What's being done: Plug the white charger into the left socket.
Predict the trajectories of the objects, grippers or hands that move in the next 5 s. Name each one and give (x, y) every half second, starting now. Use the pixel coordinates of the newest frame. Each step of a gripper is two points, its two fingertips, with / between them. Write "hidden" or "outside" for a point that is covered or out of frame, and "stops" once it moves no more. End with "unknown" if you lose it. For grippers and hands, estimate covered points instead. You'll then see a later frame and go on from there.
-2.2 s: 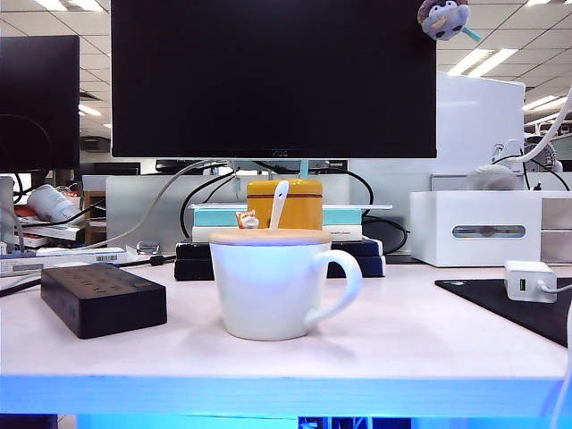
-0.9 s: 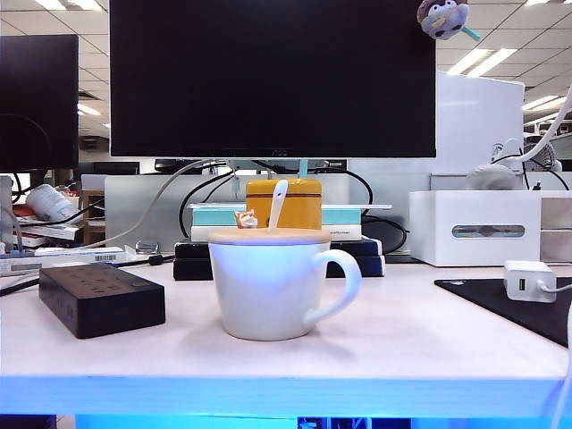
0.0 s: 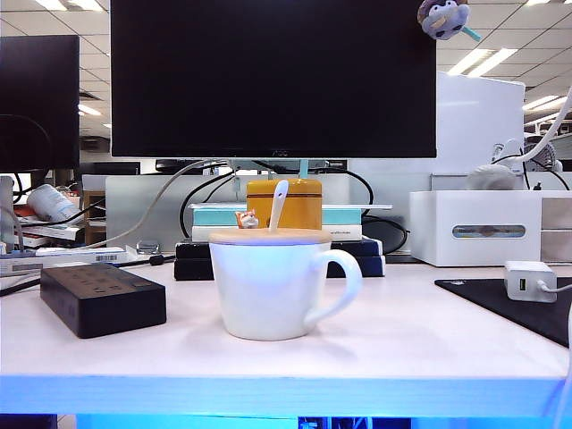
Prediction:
white charger with cable: (531, 282) (531, 282) (531, 282) (531, 282) (531, 282) (530, 281) (529, 280) (484, 173) (446, 72) (428, 3) hidden
robot's right gripper: outside (559, 56)/(563, 57) (501, 178)/outside (494, 244)/outside (494, 270)/outside (495, 288)/outside (508, 291)/(557, 301) (471, 196)/(514, 207) (425, 51)/(457, 75) outside/(427, 25) outside

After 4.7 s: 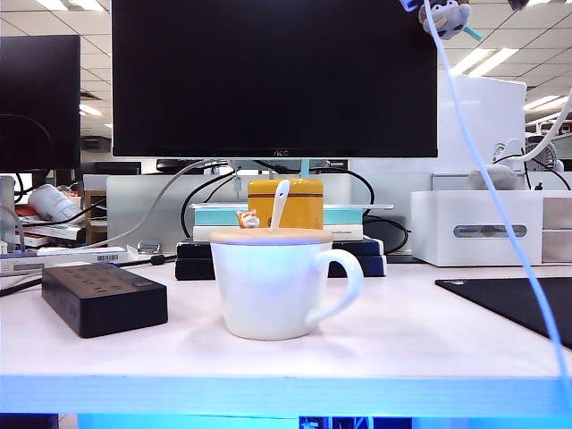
robot's right gripper: outside/(410, 2) outside outside outside outside outside outside outside outside outside outside

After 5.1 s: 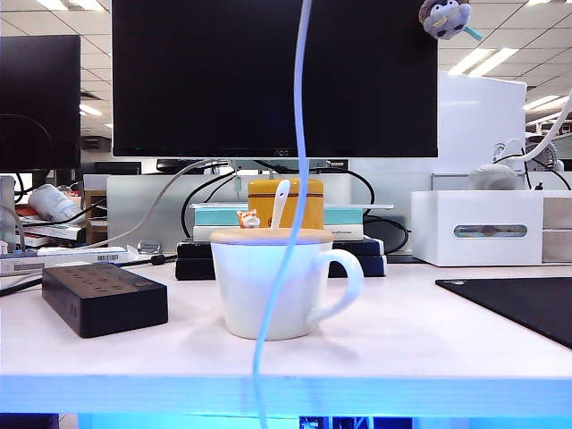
white charger with cable: hidden hidden hidden hidden hidden hidden hidden hidden hidden (122, 54) (118, 118)
robot's left gripper: outside outside outside outside outside outside outside outside outside (146, 24)/(155, 2) (128, 113)/(140, 99)

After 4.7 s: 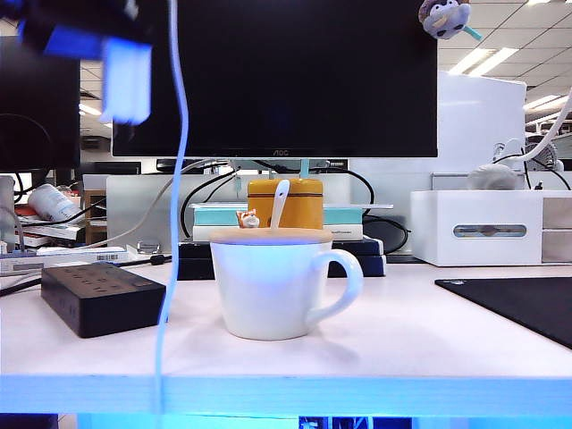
white charger with cable: (126, 74) (112, 152) (124, 200) (121, 207) (114, 216) (131, 178) (114, 157) (96, 168) (126, 135) (145, 87) (148, 71)
robot's left gripper: (138, 65)/(148, 49) (126, 143)/(139, 129) (137, 187)/(151, 175) (130, 200)/(149, 180) (119, 209)/(141, 191) (145, 189)/(171, 174) (110, 146)/(141, 131) (94, 159)/(127, 145) (109, 134)/(139, 113) (140, 87)/(162, 54) (136, 83)/(159, 51)
robot's right gripper: outside outside outside outside outside outside outside outside outside/(261, 46) (230, 61)/(271, 109) (162, 41)/(208, 77)

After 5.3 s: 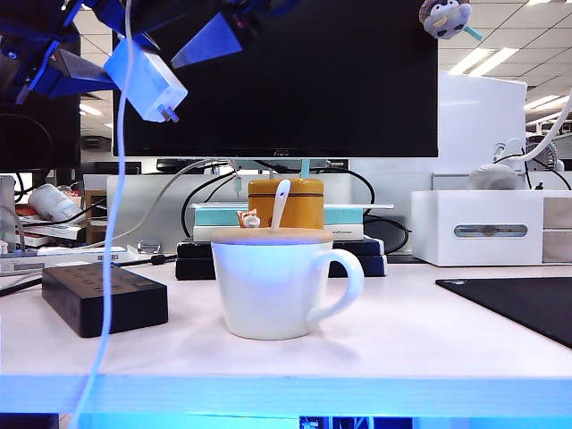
white charger with cable: (146, 79) (150, 74) (151, 75) (151, 77) (157, 79) (177, 58) (136, 30) (114, 62) (99, 98) (92, 145) (94, 180)
robot's left gripper: (138, 82)/(160, 50) (142, 78)/(164, 44) (144, 78)/(165, 44) (141, 81)/(163, 48) (134, 82)/(178, 33) (61, 57)/(113, 16) (36, 51)/(90, 13) (35, 51)/(90, 13) (35, 51)/(90, 13) (35, 51)/(90, 12) (37, 67)/(91, 31)
robot's right gripper: (125, 34)/(177, 66) (125, 65)/(179, 88) (138, 80)/(171, 92) (141, 80)/(164, 88) (146, 83)/(169, 90) (174, 62)/(191, 78) (123, 9)/(132, 38) outside (90, 79)/(91, 102) (82, 152)/(84, 168) (78, 187)/(81, 203)

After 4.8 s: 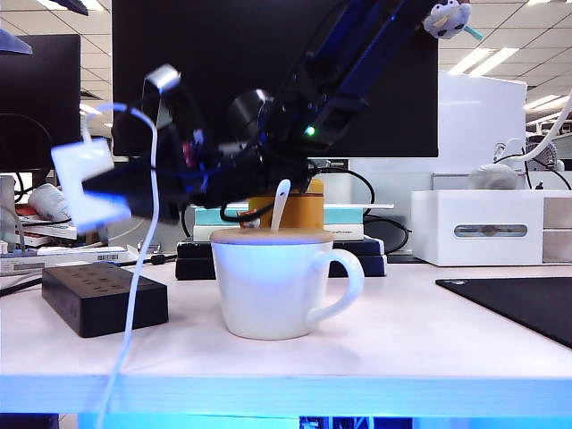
white charger with cable: (91, 185) (99, 173) (103, 155) (93, 130) (83, 113) (85, 112) (86, 111) (86, 113) (84, 101) (79, 124) (79, 162)
robot's left gripper: (35, 51)/(90, 12) (34, 125)/(87, 93) (24, 137)/(66, 101) (35, 120)/(73, 79) (69, 120)/(100, 71) (72, 117)/(111, 74) (76, 103)/(105, 70) (80, 98)/(98, 78) (77, 99)/(95, 81) (77, 96)/(95, 82) (79, 146)/(96, 138)
robot's right gripper: (81, 184)/(84, 199) (86, 167)/(84, 186) (97, 146)/(92, 164) (98, 134)/(91, 152) (79, 103)/(71, 123) (79, 102)/(71, 123) (79, 102)/(71, 123) (80, 102)/(72, 124) (54, 91)/(49, 155) (100, 84)/(97, 141) (115, 27)/(113, 85)

